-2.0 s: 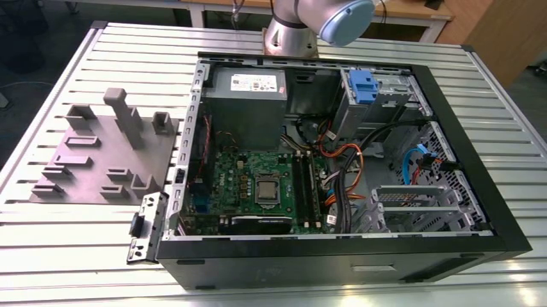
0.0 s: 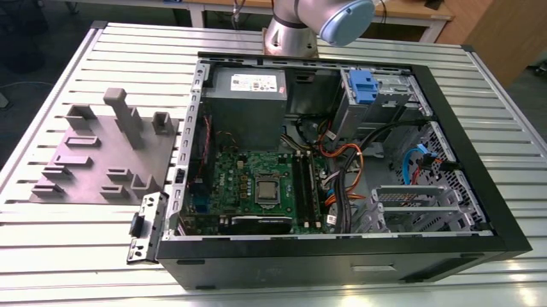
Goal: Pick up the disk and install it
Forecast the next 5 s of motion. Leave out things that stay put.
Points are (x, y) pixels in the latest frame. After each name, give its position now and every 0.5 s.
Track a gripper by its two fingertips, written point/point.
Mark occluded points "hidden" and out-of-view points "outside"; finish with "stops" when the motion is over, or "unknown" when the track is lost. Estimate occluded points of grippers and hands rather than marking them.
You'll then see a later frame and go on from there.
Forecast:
hard drive in blue caddy: hidden hidden hidden hidden (149, 2) (152, 3) (156, 4) (163, 5) (171, 6) (179, 6) (182, 6)

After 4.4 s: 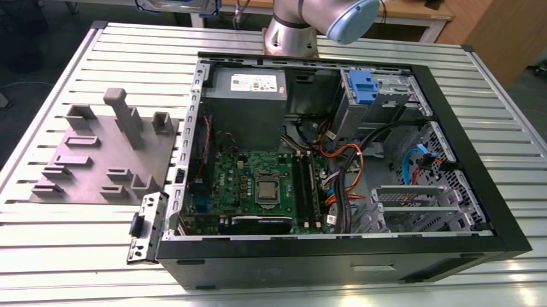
hard drive in blue caddy: (178, 6) (181, 6) (183, 6) (184, 7) (185, 7) (187, 7) (187, 7) (187, 7) (189, 7) (192, 8) (194, 9)

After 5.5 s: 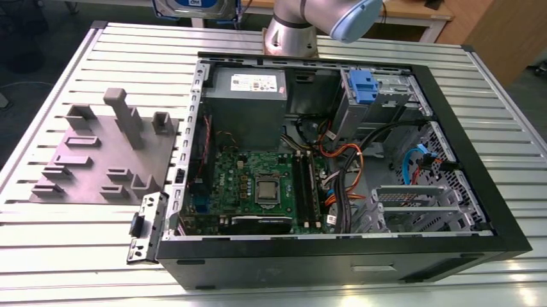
hard drive in blue caddy: (197, 9) (197, 9) (198, 9) (199, 9) (199, 9) (199, 11) (198, 12) (200, 14) (207, 15) (209, 18) (209, 20)

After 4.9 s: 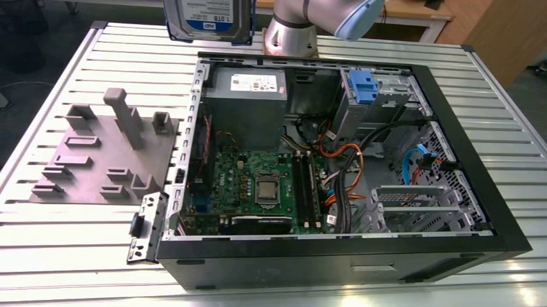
hard drive in blue caddy: (209, 20) (209, 20) (209, 20) (211, 21) (215, 21) (215, 23) (215, 24) (219, 26) stops

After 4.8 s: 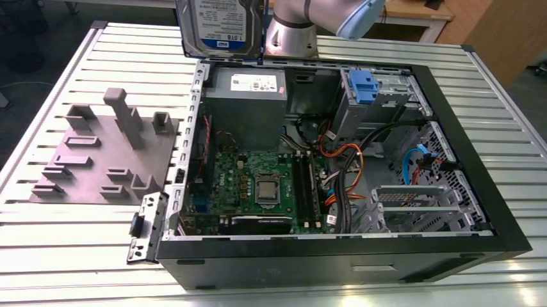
hard drive in blue caddy: (221, 28) (224, 29) (225, 30) (227, 31) (233, 32) (240, 32) (247, 33) (253, 34) (257, 38) (263, 43) (275, 46)
gripper: outside outside outside outside outside outside outside outside/(229, 7) (231, 4)/(229, 16) (238, 11)/(237, 23) (253, 16)/(252, 28)

